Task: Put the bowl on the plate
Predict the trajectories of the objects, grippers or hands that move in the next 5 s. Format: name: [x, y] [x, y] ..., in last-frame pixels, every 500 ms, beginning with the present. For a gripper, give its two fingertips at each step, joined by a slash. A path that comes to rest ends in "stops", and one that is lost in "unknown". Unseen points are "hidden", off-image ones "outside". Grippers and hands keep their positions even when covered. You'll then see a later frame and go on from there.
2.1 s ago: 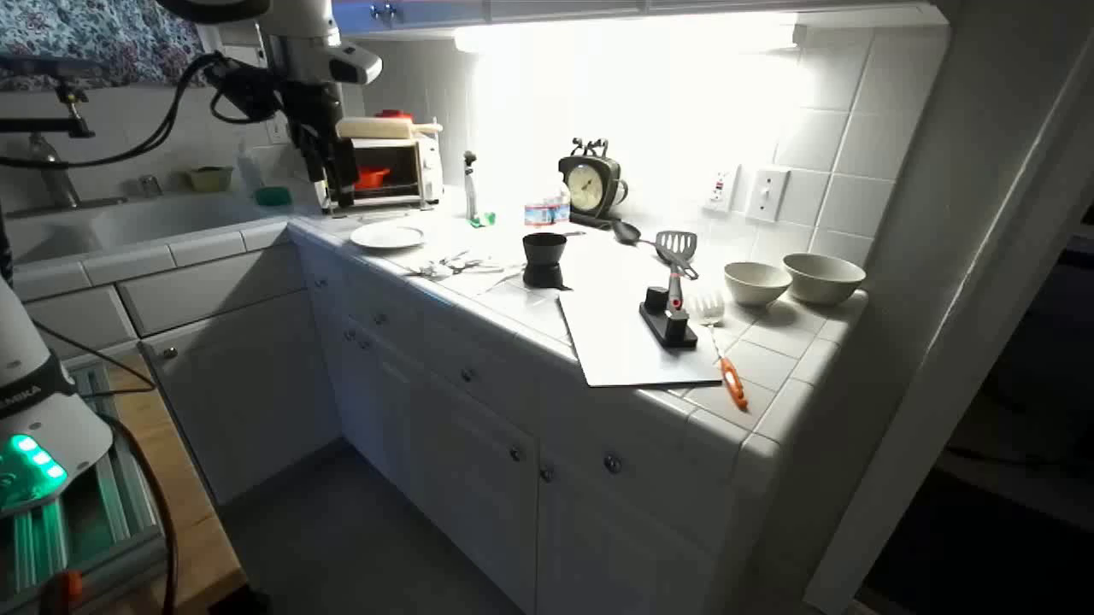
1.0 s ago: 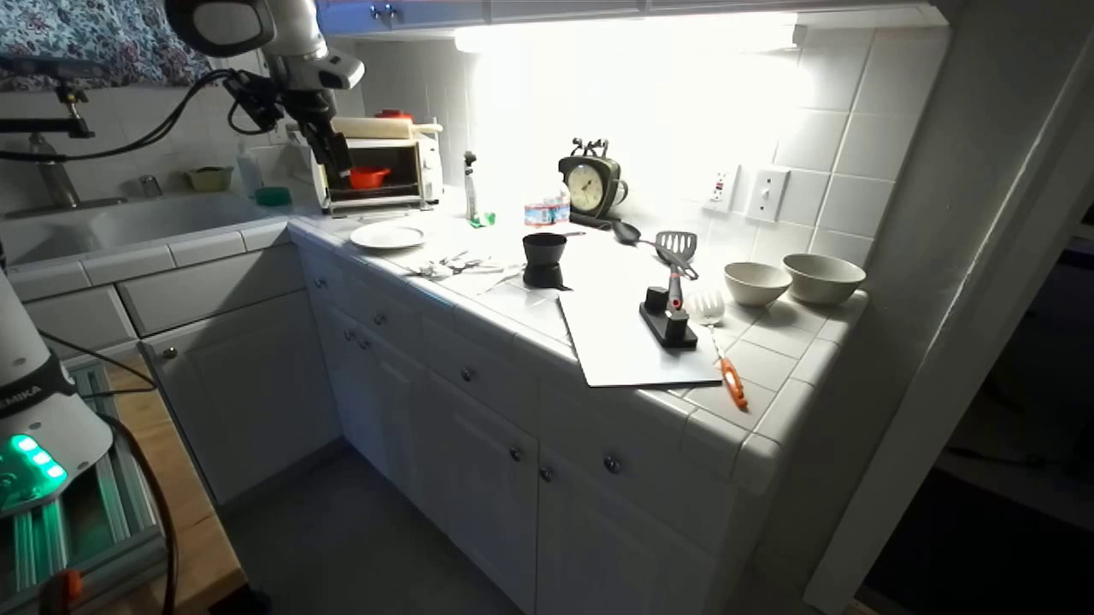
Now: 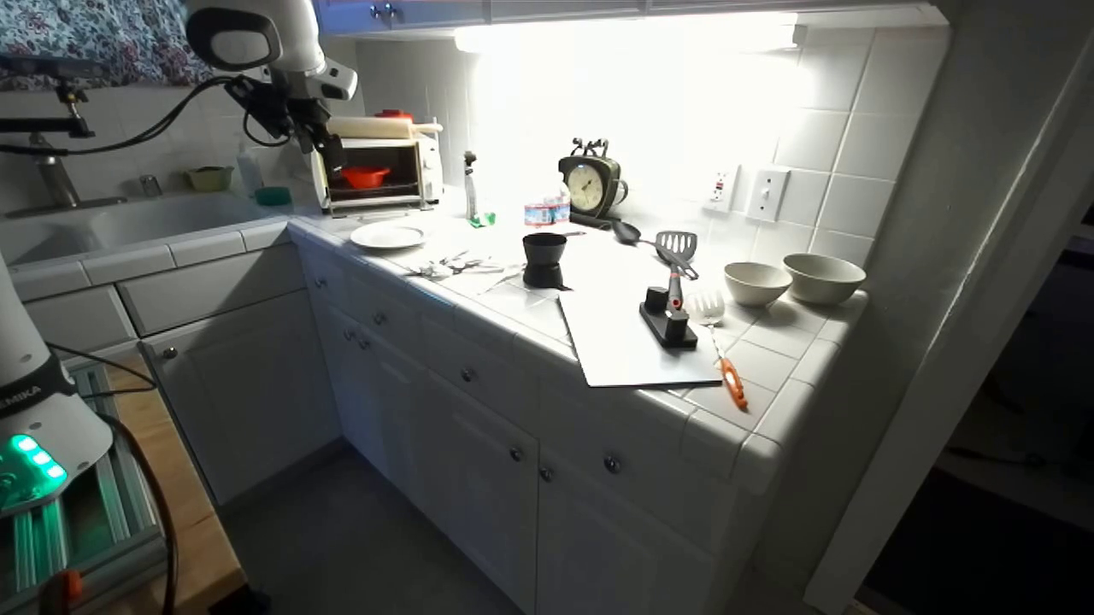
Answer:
gripper: [336, 177]/[311, 153] [337, 164]/[315, 137] [333, 151]/[305, 123] [338, 167]/[310, 140] [342, 171]/[316, 144] [365, 175]/[345, 147] [367, 183]/[349, 155] [364, 186]/[349, 158] [364, 187]/[352, 159] [362, 184]/[350, 156] [359, 188]/[349, 167]

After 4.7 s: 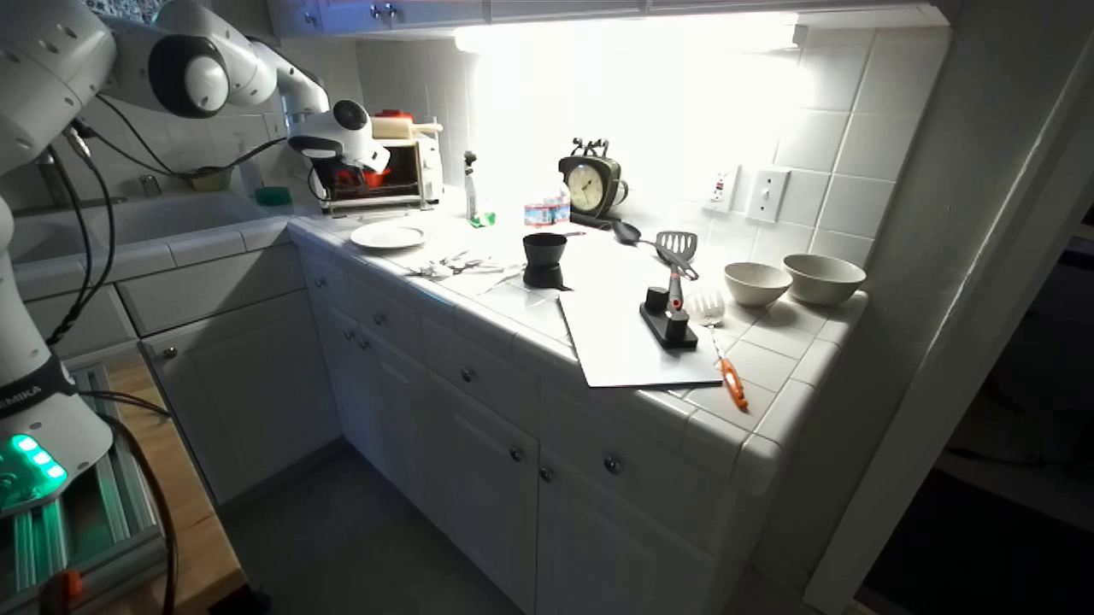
red bowl: [362, 178] [361, 178] [361, 176] [367, 173] [386, 166] [403, 163] [417, 161] [433, 165] [434, 189] [415, 206] [400, 213]
gripper: [359, 188]/[347, 161] [361, 185]/[354, 170] [365, 176]/[363, 174] [371, 173]/[371, 172] [386, 164]/[386, 163] [397, 159]/[397, 159] [406, 159]/[406, 158] [419, 163]/[419, 162] [421, 190]/[421, 189] [398, 207]/[398, 206] [381, 212]/[381, 211]

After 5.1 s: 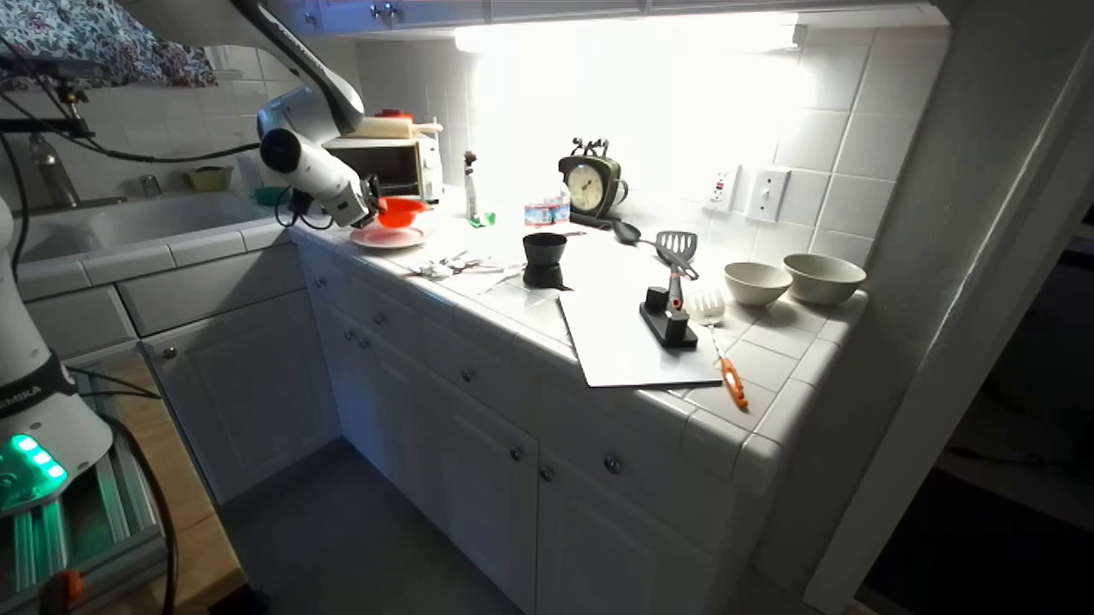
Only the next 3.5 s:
gripper: [380, 213]/[381, 212] [379, 220]/[379, 219] [377, 227]/[382, 209] [375, 220]/[384, 185] [376, 205]/[384, 169] [365, 210]/[362, 175] stops

